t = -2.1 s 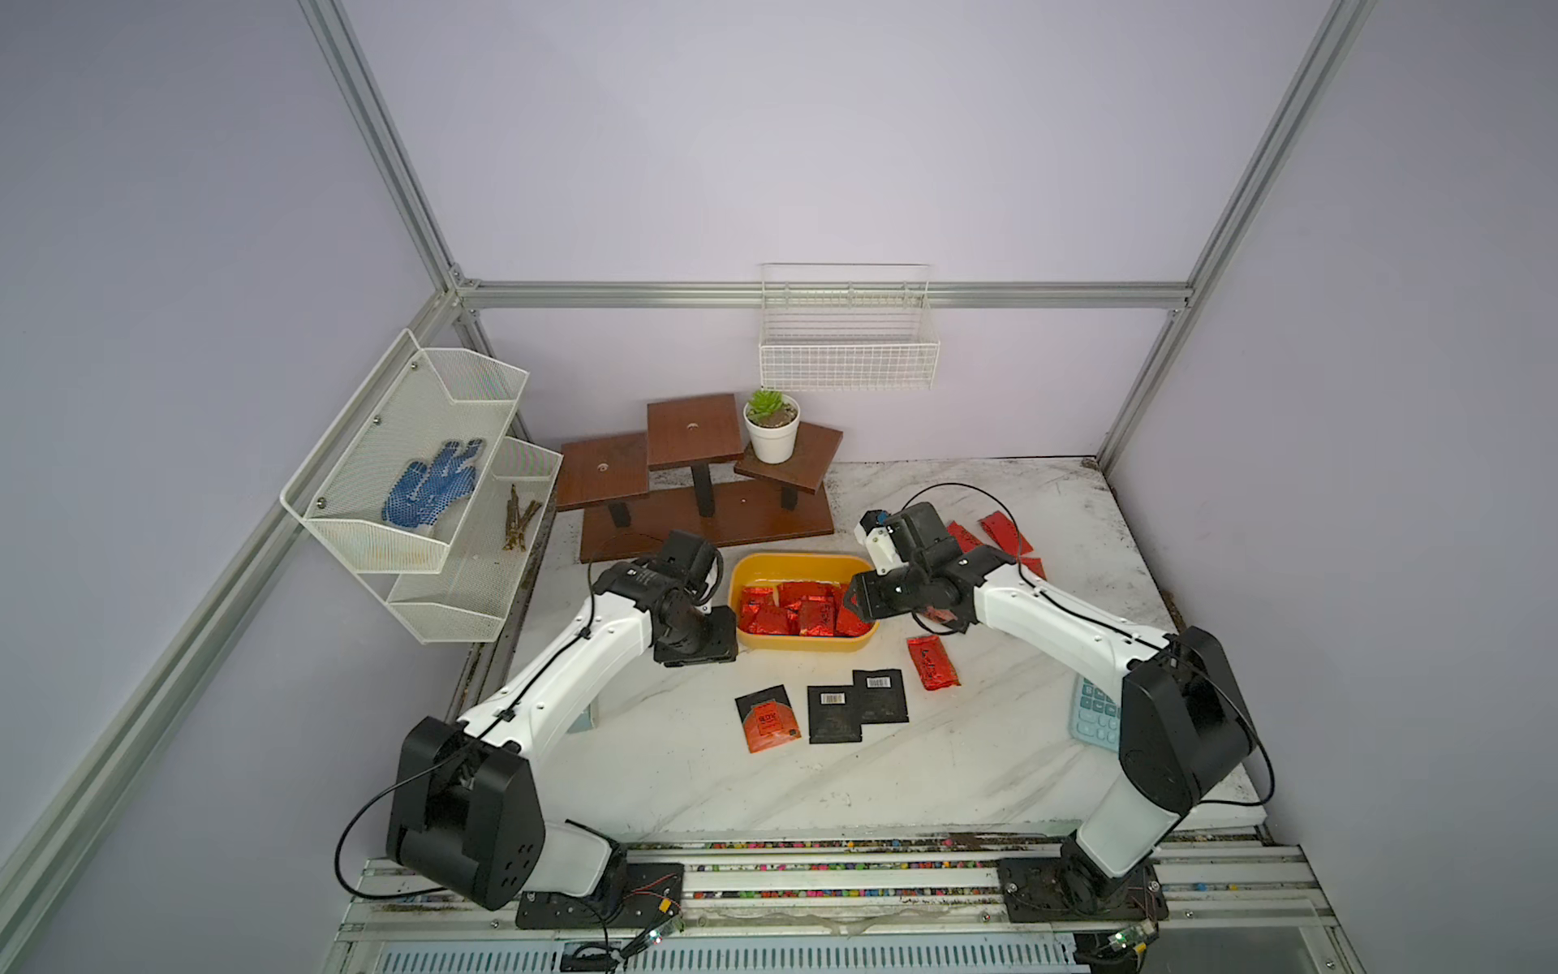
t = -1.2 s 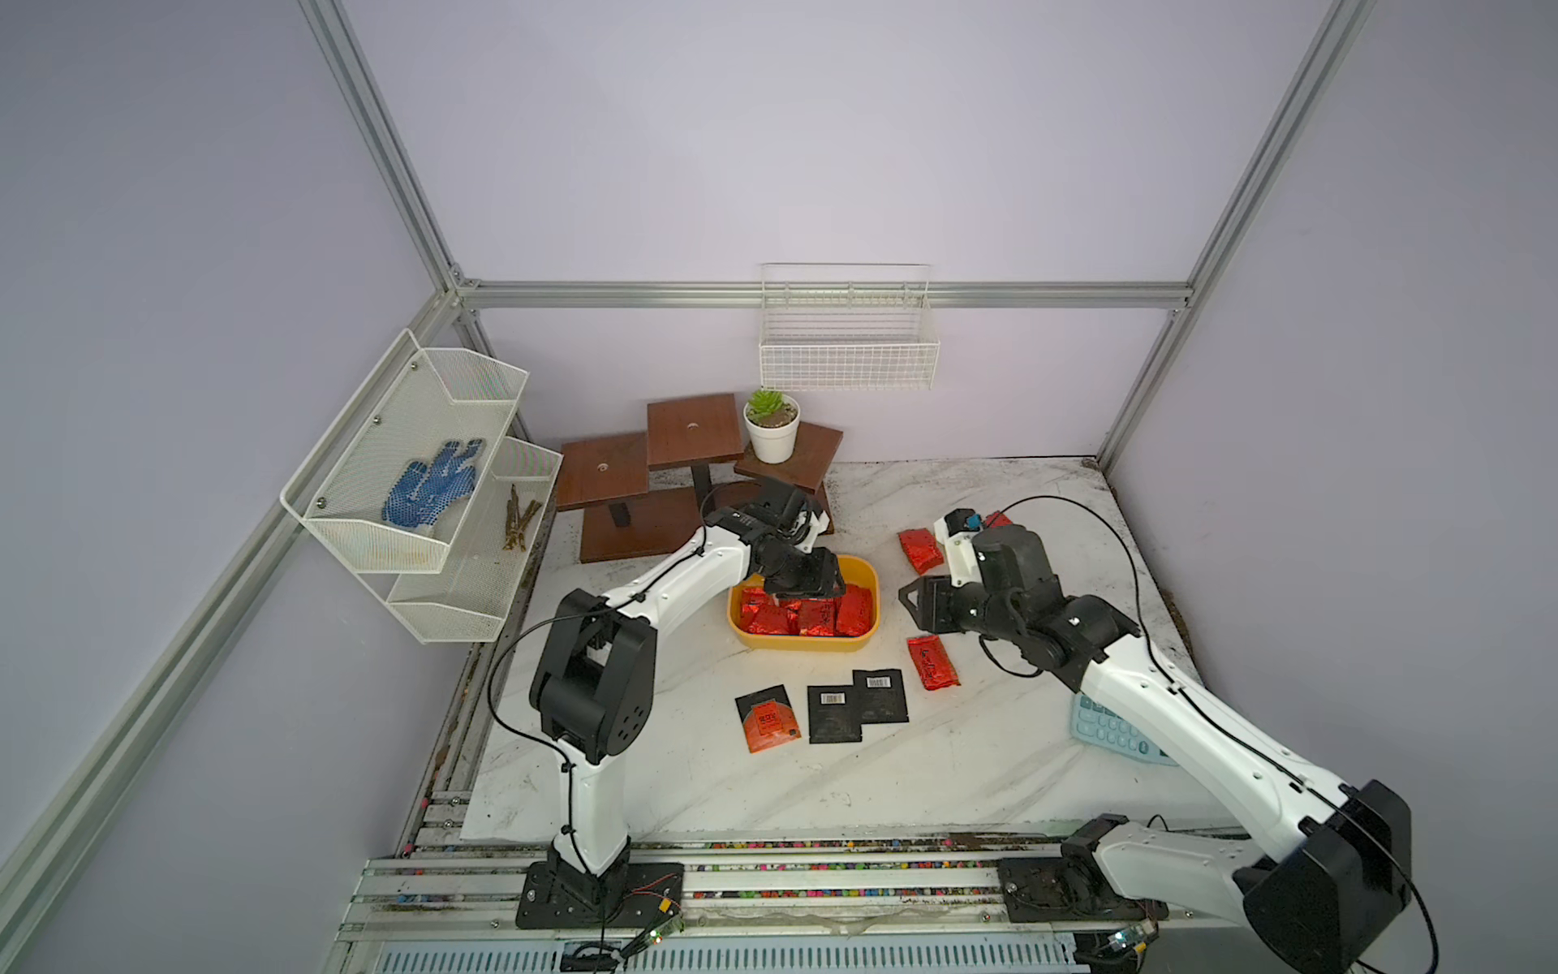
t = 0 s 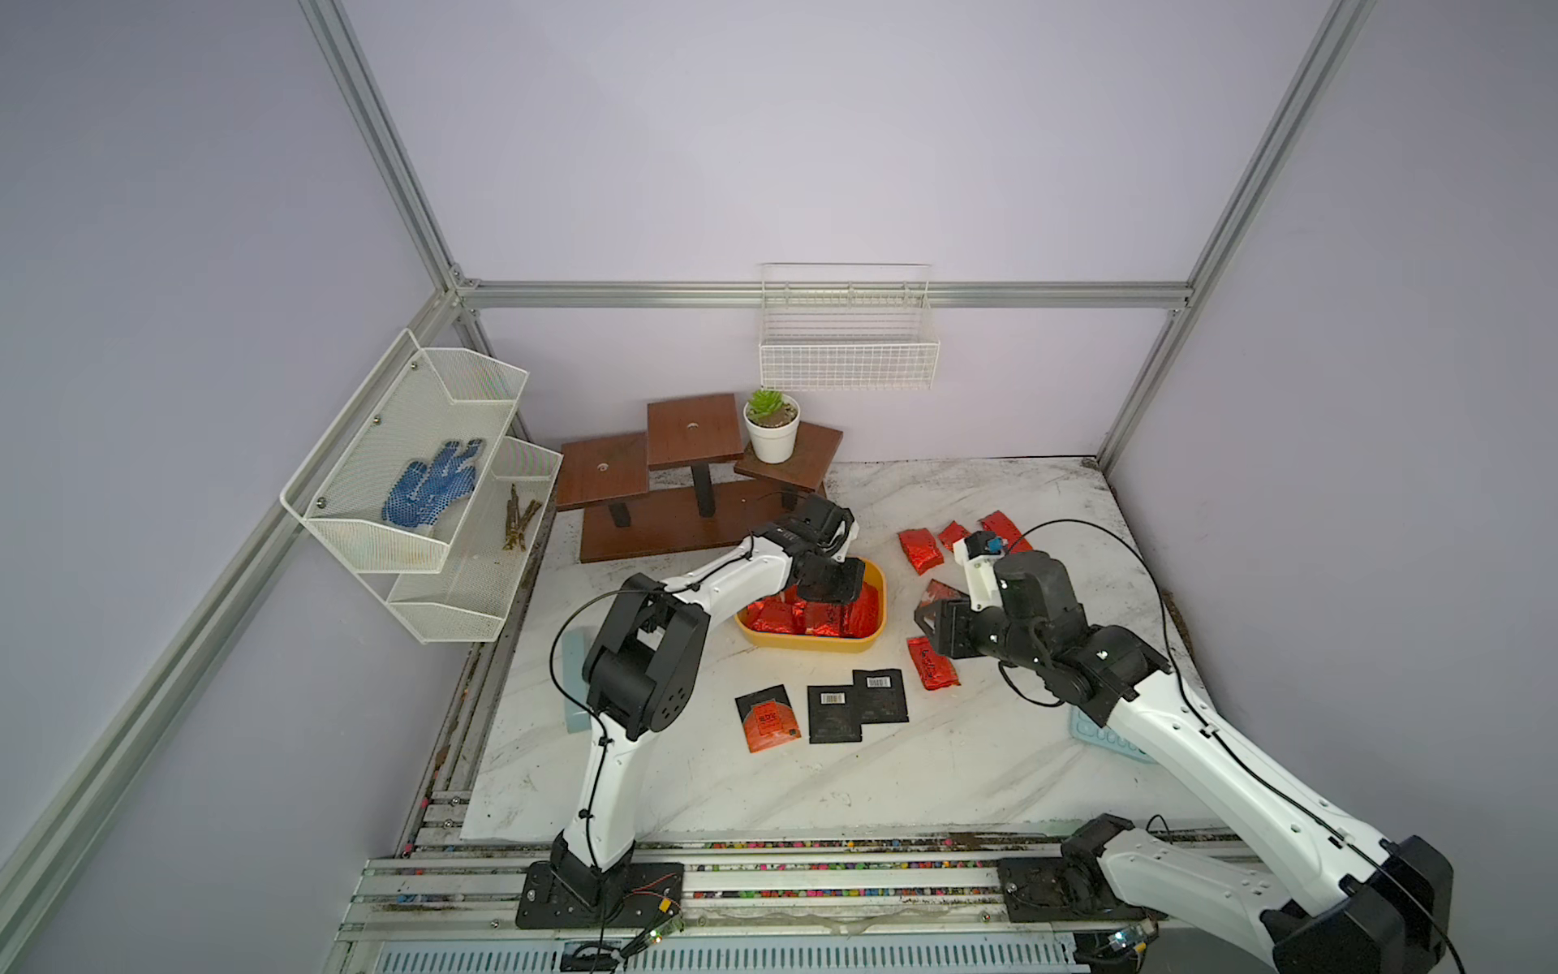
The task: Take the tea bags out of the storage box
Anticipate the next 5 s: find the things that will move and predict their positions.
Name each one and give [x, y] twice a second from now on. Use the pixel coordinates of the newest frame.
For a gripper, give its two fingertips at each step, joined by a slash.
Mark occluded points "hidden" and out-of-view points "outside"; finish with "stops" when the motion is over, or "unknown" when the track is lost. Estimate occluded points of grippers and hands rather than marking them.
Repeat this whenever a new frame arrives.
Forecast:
red tea bag: [859, 611] [857, 606] [827, 580] [736, 573] [694, 623] [696, 614] [686, 623] stops
robot's left gripper: [859, 594]/[860, 594] [856, 588]/[857, 588] [829, 568]/[830, 568] [707, 557]/[709, 557] [683, 606]/[684, 605] [686, 596]/[687, 596] [659, 604]/[687, 599] [665, 594]/[698, 586] [665, 640]/[701, 625] stops
robot's right gripper: [916, 615]/[944, 613] [917, 614]/[945, 613] [914, 615]/[942, 613] [880, 608]/[904, 606] [869, 603]/[891, 601] [869, 603]/[891, 600] [864, 608]/[887, 606] [803, 612]/[825, 608] [771, 614]/[798, 611] [763, 617]/[788, 616] [766, 614]/[768, 614]

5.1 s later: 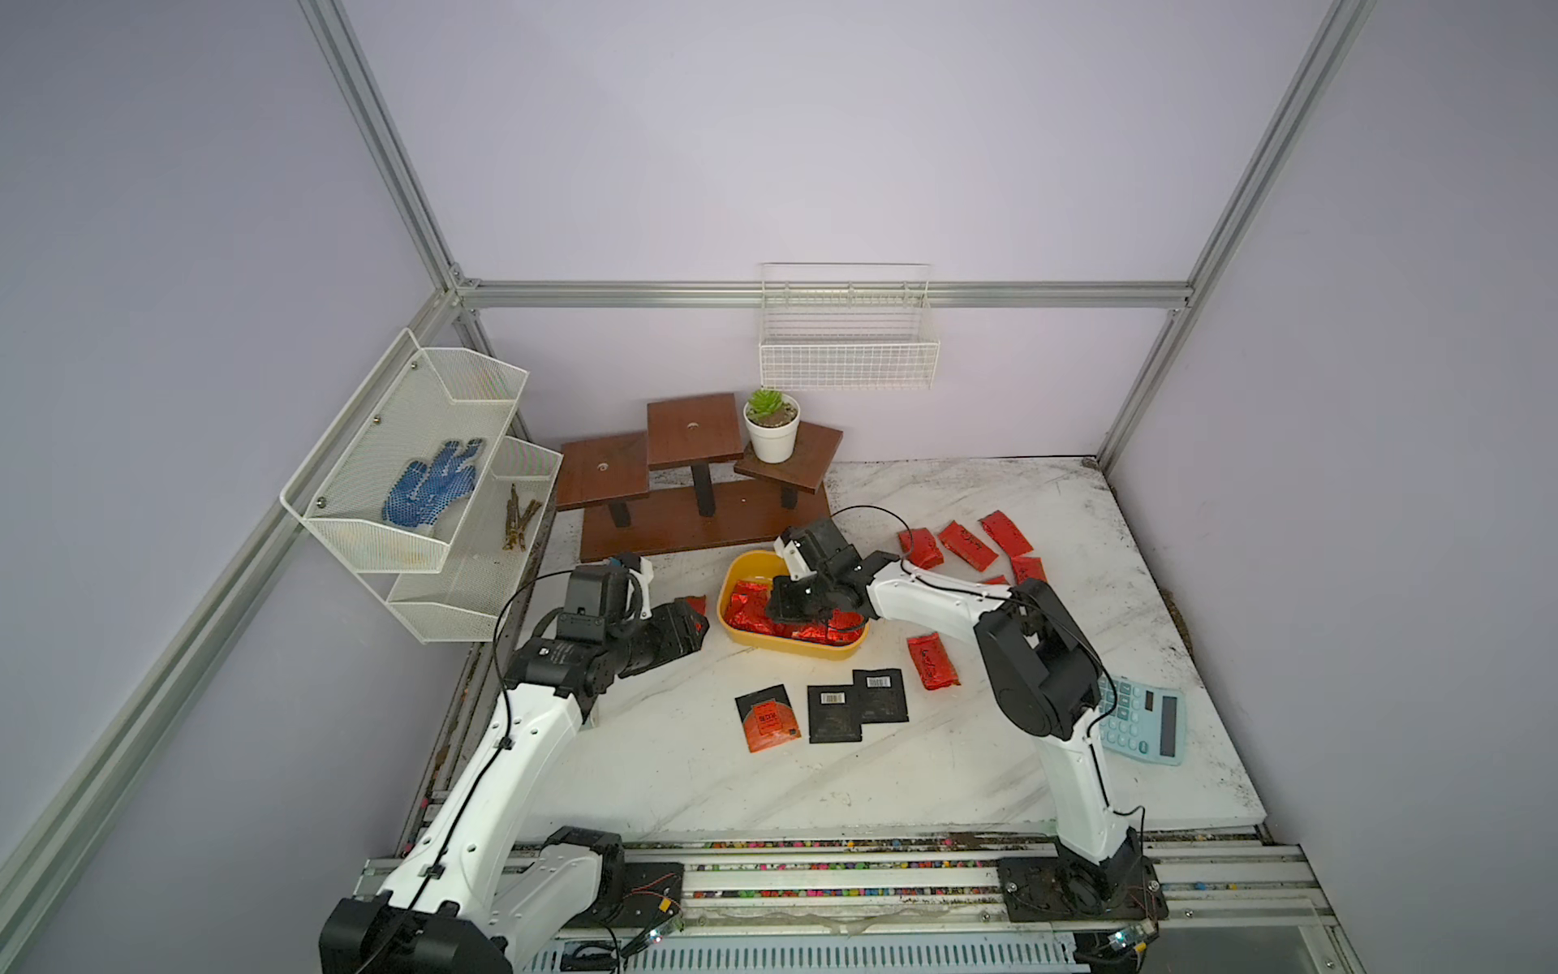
red tea bag: [808, 621] [808, 621] [807, 621] [801, 618] [798, 603] [781, 614] [753, 647] [725, 681] [705, 700] [692, 709] [691, 709]
robot's left gripper: [672, 639]/[707, 624] [673, 638]/[708, 624] [680, 633]/[714, 618] [681, 630]/[715, 616] [682, 630]/[716, 616] [683, 631]/[716, 615] [682, 612]/[715, 595] [652, 601]/[683, 580] [640, 617]/[673, 594] [644, 632]/[677, 609] [650, 634]/[682, 611]
robot's right gripper: [765, 611]/[766, 611] [781, 586]/[800, 586] [798, 618]/[836, 617] [797, 629]/[825, 628] [814, 620]/[821, 620] [822, 579]/[823, 579] [823, 626]/[824, 625] [748, 699]/[750, 699] [711, 709]/[713, 708] [697, 717]/[711, 714] [718, 655]/[752, 643]

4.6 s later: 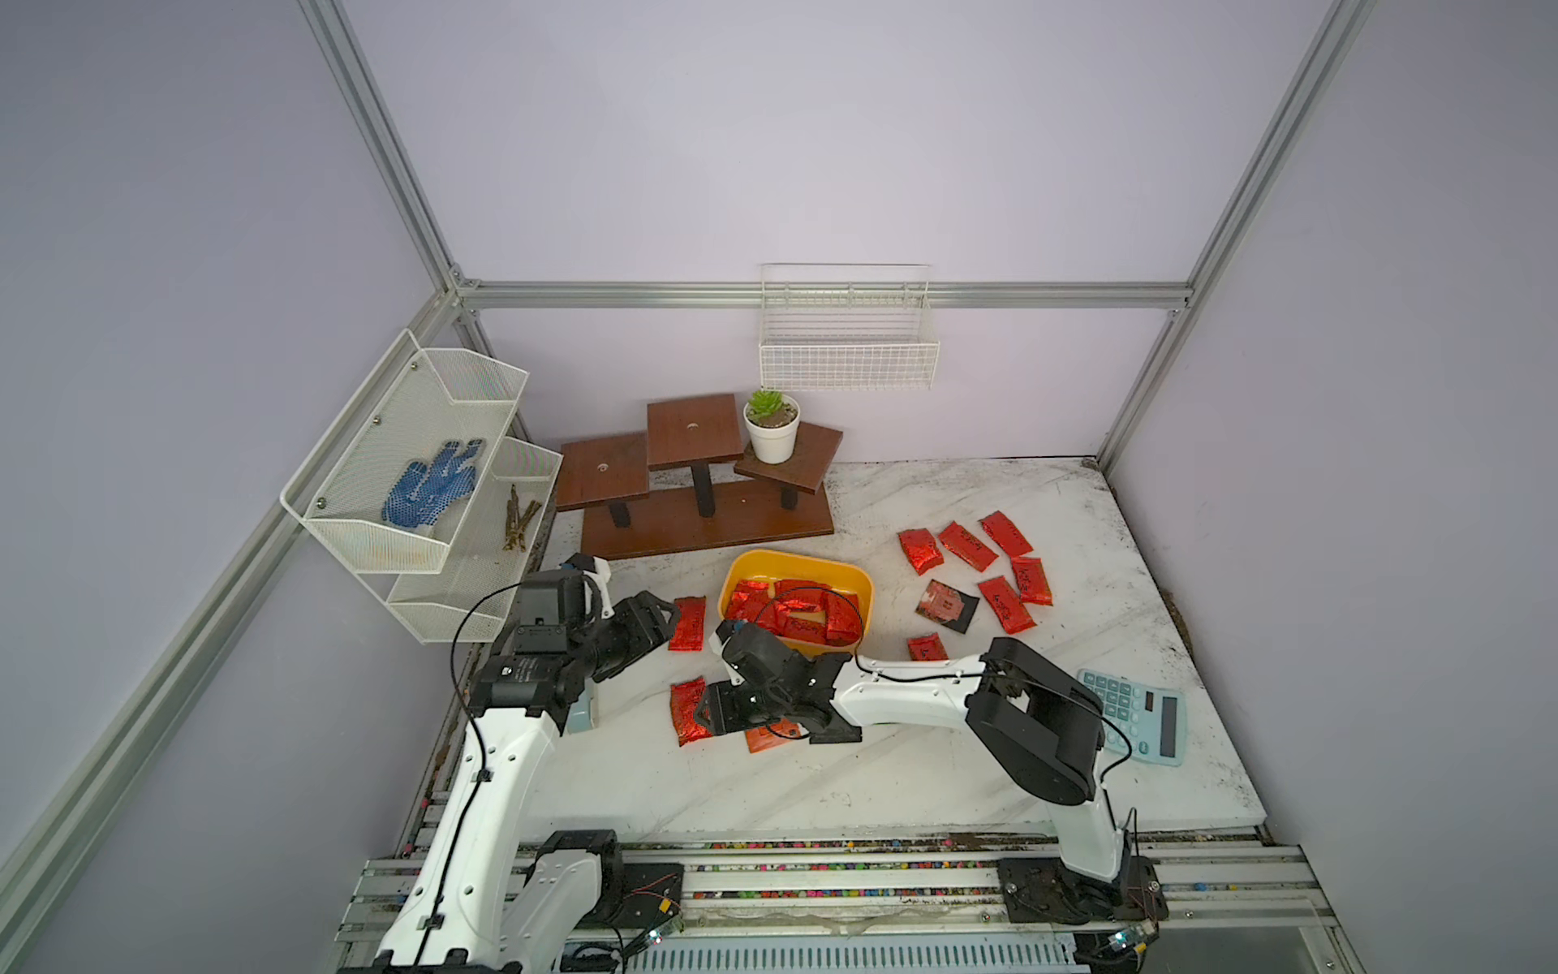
red tea bag: [842, 616] hidden hidden [841, 622] [842, 618] [845, 611] hidden hidden [989, 657] stops
robot's left gripper: [645, 634]/[678, 610] [658, 635]/[691, 614] [700, 637]/[734, 620] [700, 631]/[735, 614] [701, 630]/[735, 614] [704, 632]/[738, 615] [732, 629]/[767, 616] [753, 628]/[788, 616] [751, 617]/[788, 607] [711, 601]/[748, 586] [679, 619]/[713, 599]
robot's right gripper: [694, 716]/[716, 711] [736, 634]/[775, 620] [797, 599]/[834, 587] [818, 607]/[842, 598] [833, 609]/[834, 608] [834, 574]/[835, 574] [905, 582]/[907, 581] [980, 643]/[981, 643] [972, 639]/[989, 640] [926, 588]/[950, 589] [797, 596]/[816, 586]

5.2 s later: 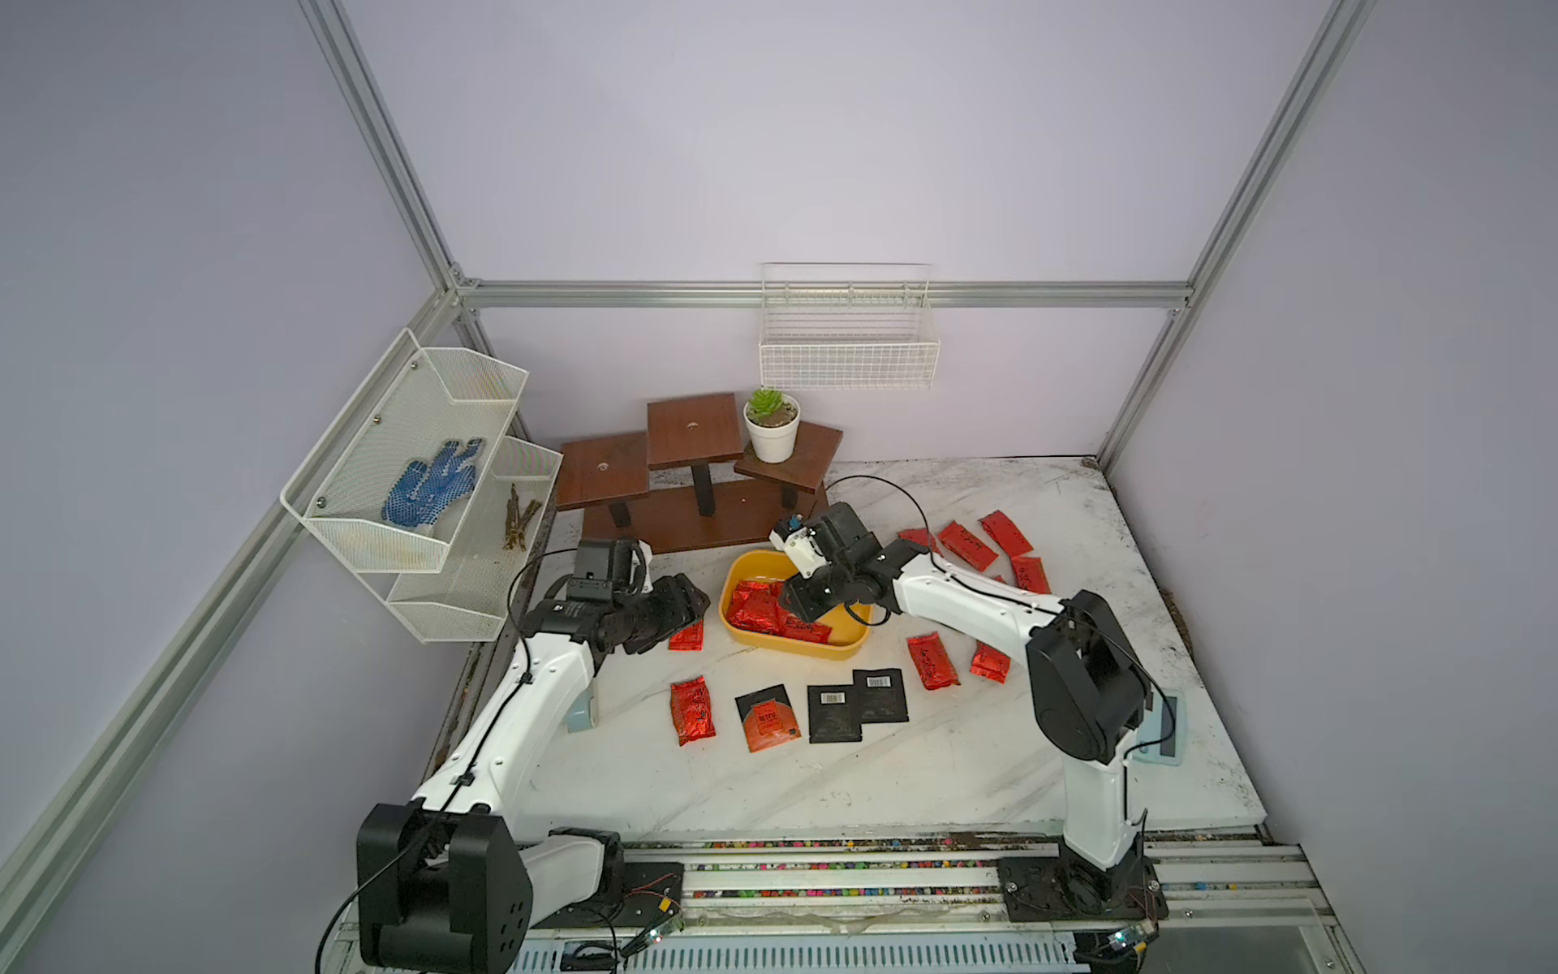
red tea bag: [760, 616] [760, 616] [760, 616] [760, 623] [764, 612] [777, 585] [819, 564] [889, 575] [876, 560] stops
robot's left gripper: [675, 621]/[708, 601] [675, 634]/[709, 613] [676, 634]/[709, 612] [677, 634]/[709, 612] [678, 633]/[710, 612] [679, 628]/[710, 608] [727, 640]/[762, 626] [740, 632]/[775, 620] [738, 636]/[773, 623] [736, 631]/[772, 618] [712, 621]/[751, 606]
robot's right gripper: [780, 602]/[794, 593] [768, 614]/[792, 596] [754, 621]/[780, 587] [743, 635]/[766, 600] [752, 620]/[768, 598] [758, 596]/[775, 579] [848, 558]/[870, 548] [881, 572]/[903, 570] [866, 552]/[892, 551] [872, 538]/[905, 538] [815, 561]/[851, 554]

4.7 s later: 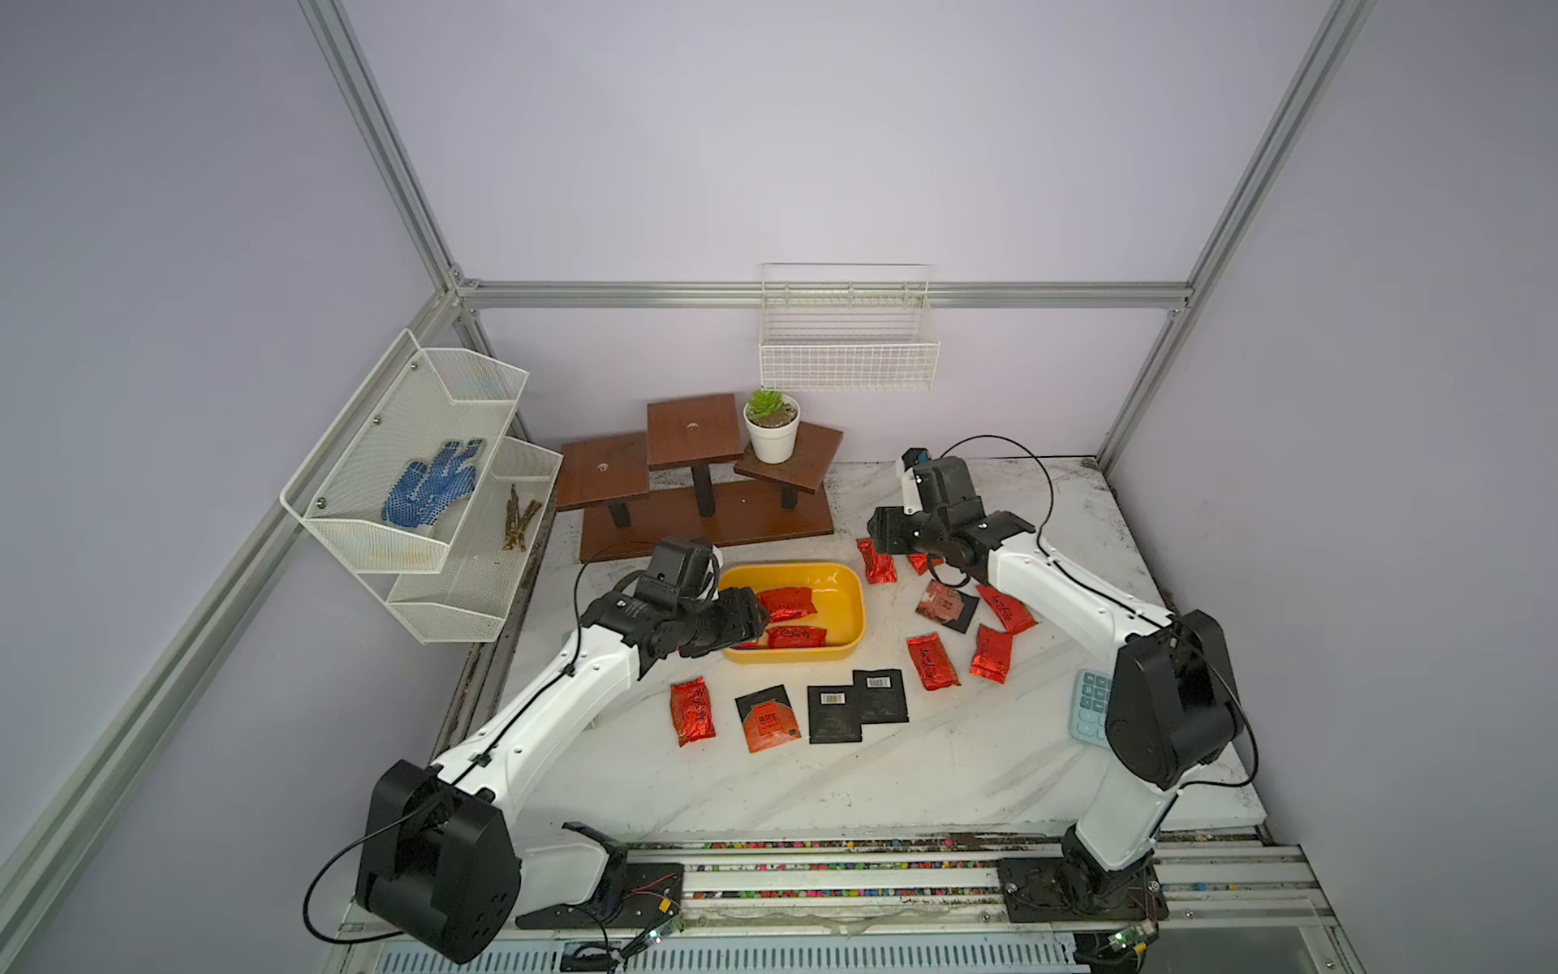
red tea bag: [786, 601] [786, 601] [786, 601] [786, 601] [786, 595] [813, 580] [869, 582] [892, 600] [893, 606] [893, 606] hidden
robot's left gripper: [731, 630]/[768, 617] [694, 630]/[735, 612] [674, 652]/[714, 631] [672, 655]/[711, 633] [676, 653]/[713, 631] [682, 650]/[718, 629] [700, 646]/[736, 627] [702, 643]/[738, 625] [698, 623]/[736, 606] [672, 617]/[710, 597] [666, 644]/[703, 623]
robot's right gripper: [866, 527]/[900, 526] [785, 586]/[821, 575] [766, 613]/[806, 600] [766, 612]/[810, 599] [774, 609]/[808, 599] [791, 574]/[829, 564] [890, 578]/[924, 577] [884, 608]/[917, 606] [882, 575]/[927, 574] [801, 573]/[835, 568] [730, 616]/[766, 607]

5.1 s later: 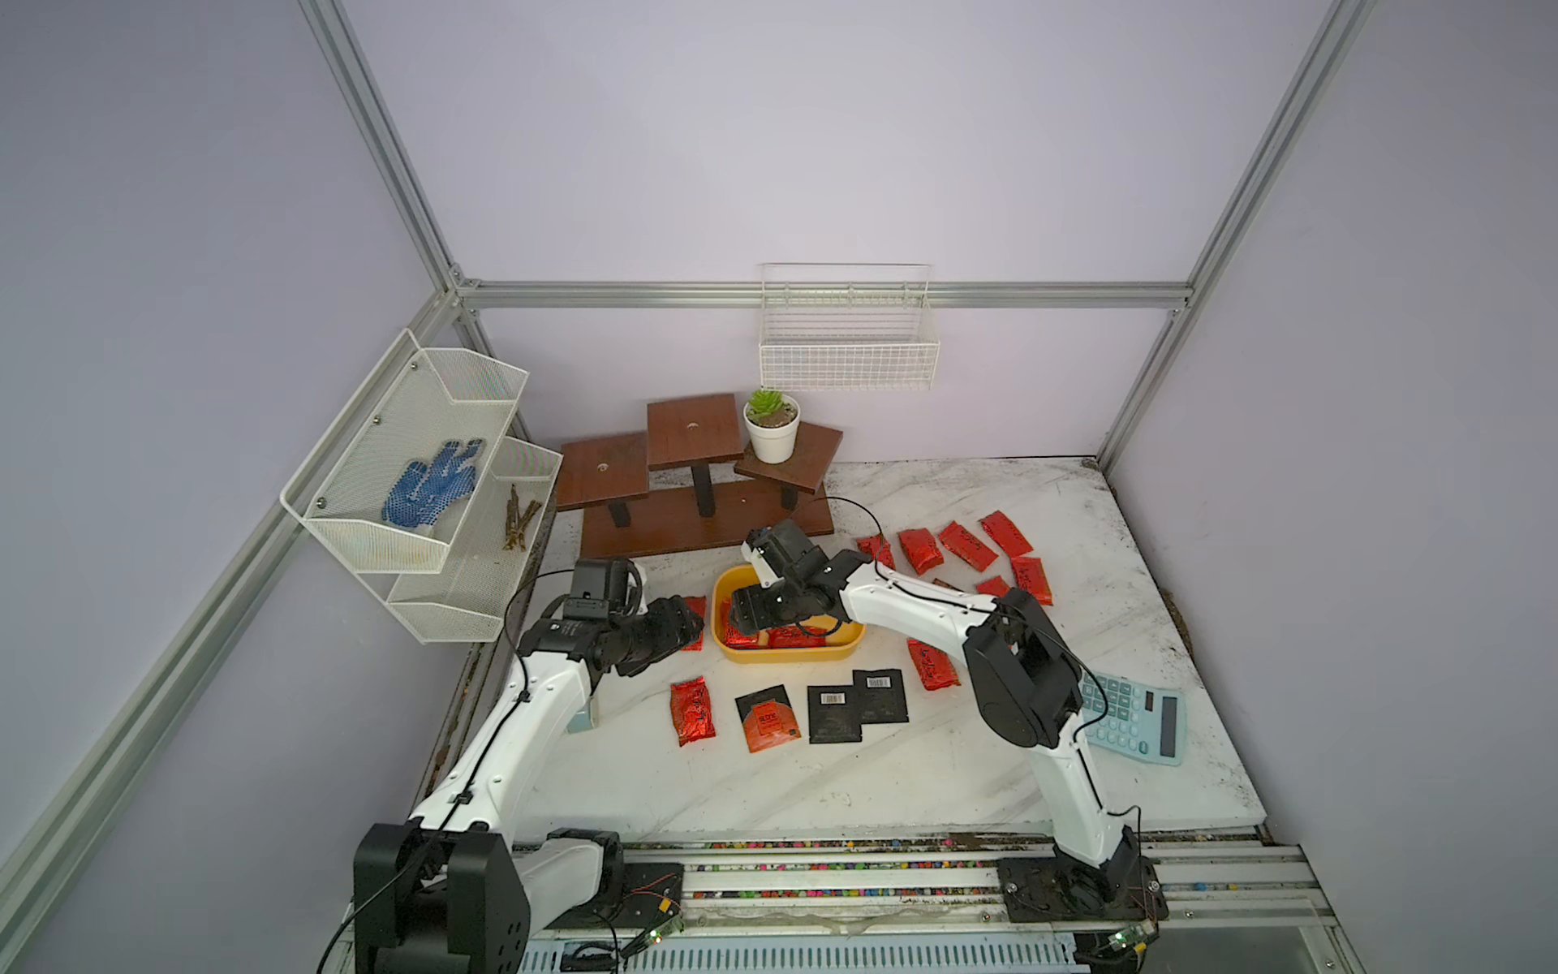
red tea bag: [740, 621] [743, 623] [752, 620] [770, 593] [840, 628] [913, 696] [920, 721] stops
robot's left gripper: [665, 644]/[702, 623] [665, 649]/[701, 627] [666, 648]/[701, 626] [669, 648]/[703, 626] [673, 646]/[706, 624] [689, 634]/[722, 614] [694, 627]/[727, 608] [689, 625]/[722, 605] [698, 584]/[705, 579] [714, 551]/[716, 549] [734, 566]/[736, 564]
robot's right gripper: [729, 619]/[765, 611] [726, 624]/[763, 613] [750, 613]/[765, 608] [767, 589]/[779, 586] [843, 579]/[855, 577] [916, 693]/[927, 692] [918, 728]/[945, 728] [895, 681]/[927, 680] [863, 669]/[869, 669] [850, 676]/[852, 676] [846, 661]/[848, 661]

